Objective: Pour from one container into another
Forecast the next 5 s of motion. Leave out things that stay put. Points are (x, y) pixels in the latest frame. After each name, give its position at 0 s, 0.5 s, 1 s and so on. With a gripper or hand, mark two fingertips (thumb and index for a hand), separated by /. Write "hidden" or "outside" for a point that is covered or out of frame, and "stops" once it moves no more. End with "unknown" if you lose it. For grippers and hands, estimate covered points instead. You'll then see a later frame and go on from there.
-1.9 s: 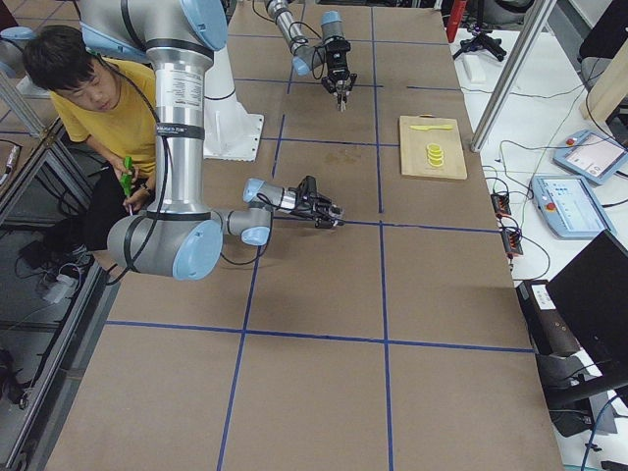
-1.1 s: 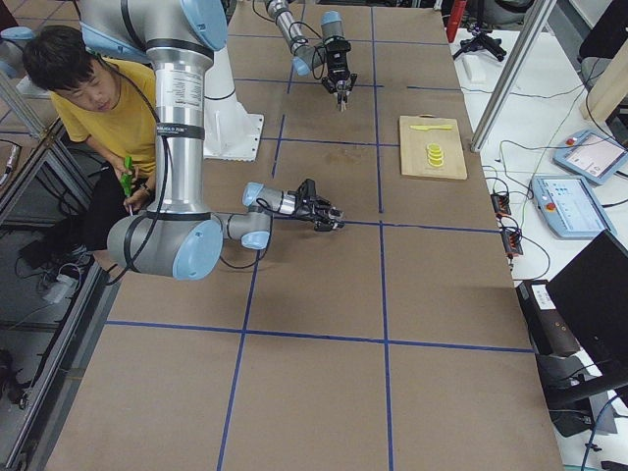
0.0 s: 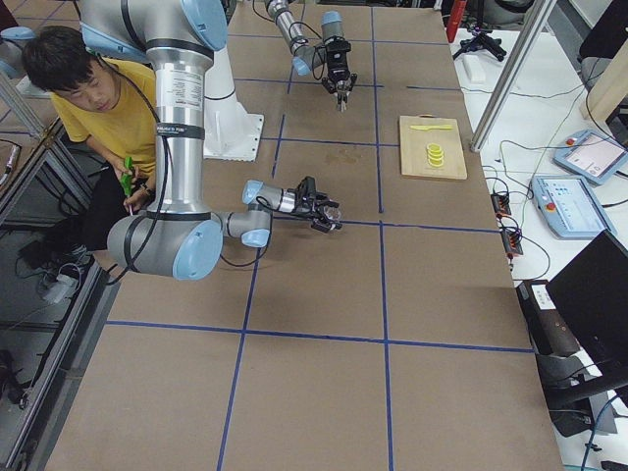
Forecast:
metal jigger: (342, 96) (342, 96) (342, 96) (343, 96) (343, 95) (343, 94) (347, 84) (352, 70) (357, 56) (363, 46) (369, 35)
robot's left gripper: (344, 105)/(339, 106) (344, 106)/(339, 106) (344, 105)/(339, 106) (344, 105)/(339, 106) (344, 105)/(339, 106) (345, 104)/(340, 105) (350, 97)/(345, 98) (353, 81)/(348, 82) (360, 65)/(355, 66) (371, 47)/(368, 48) (372, 42)/(370, 43)
robot's right gripper: (339, 207)/(342, 226) (341, 187)/(345, 206) (356, 182)/(362, 201) (377, 205)/(385, 227) (378, 257)/(387, 283) (348, 292)/(348, 325) (332, 302)/(331, 336) (328, 303)/(327, 338) stops

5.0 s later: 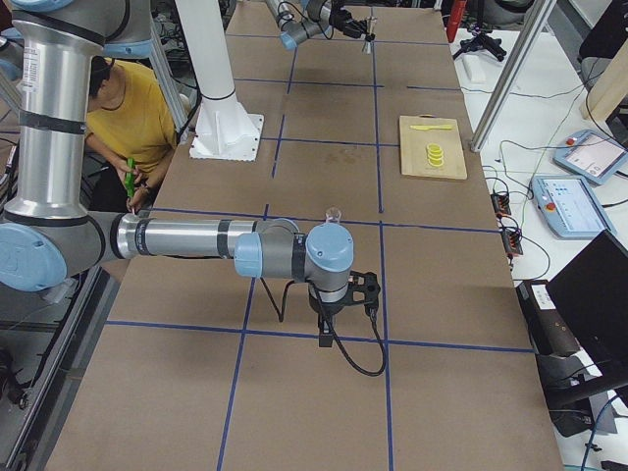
metal jigger: (369, 35) (366, 37) (363, 38) (362, 36) (362, 36) (360, 39) (359, 42) (356, 45) (352, 48) (348, 52) (343, 58)
robot's left gripper: (372, 42)/(370, 43) (366, 41)/(365, 43) (366, 43)/(365, 45) (365, 43)/(364, 45) (367, 38)/(367, 40) (366, 40)/(366, 42) (361, 46)/(361, 49) (360, 47)/(360, 49) (356, 48)/(356, 50) (350, 57)/(350, 59) (344, 64)/(343, 66)

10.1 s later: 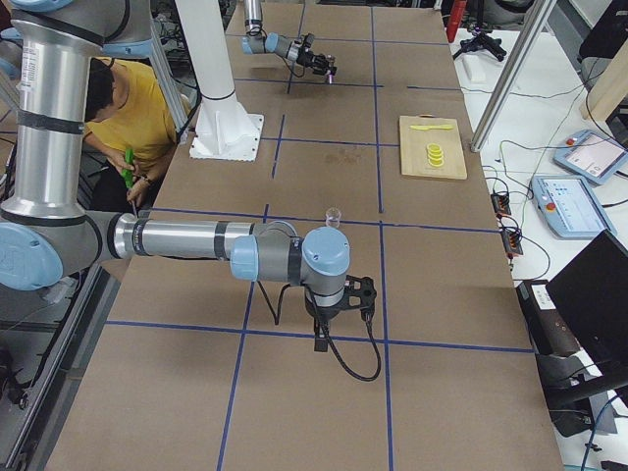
robot's left gripper: (335, 74)/(334, 77) (335, 73)/(334, 77) (335, 71)/(333, 77) (335, 64)/(332, 73) (336, 55)/(334, 63) (337, 43)/(333, 50) (339, 40)/(331, 47) (333, 44)/(322, 48) (330, 56)/(318, 60) (348, 58)/(334, 67) (382, 49)/(366, 59)

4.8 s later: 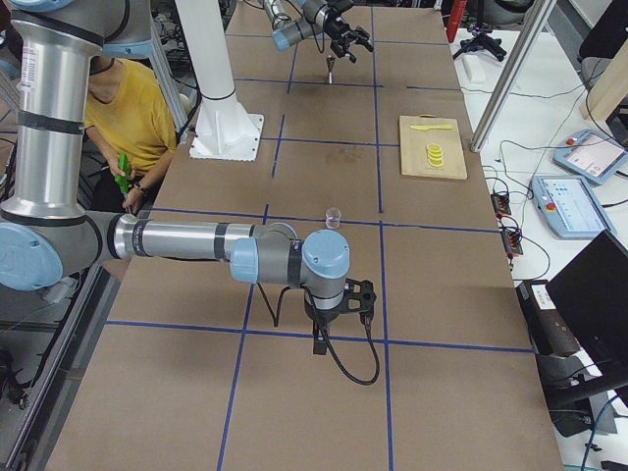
hand on the left: (125, 174)/(118, 181) (123, 166)/(116, 173) (122, 159)/(115, 166) stops
robot's left gripper: (371, 54)/(355, 64) (398, 32)/(385, 44) outside/(395, 2) outside/(371, 3) (354, 0)/(350, 8) outside/(353, 7) outside/(353, 1) stops
robot's right gripper: (322, 313)/(320, 348) (321, 316)/(319, 351) (319, 322)/(315, 357) (317, 326)/(312, 361) (320, 323)/(316, 359) stops

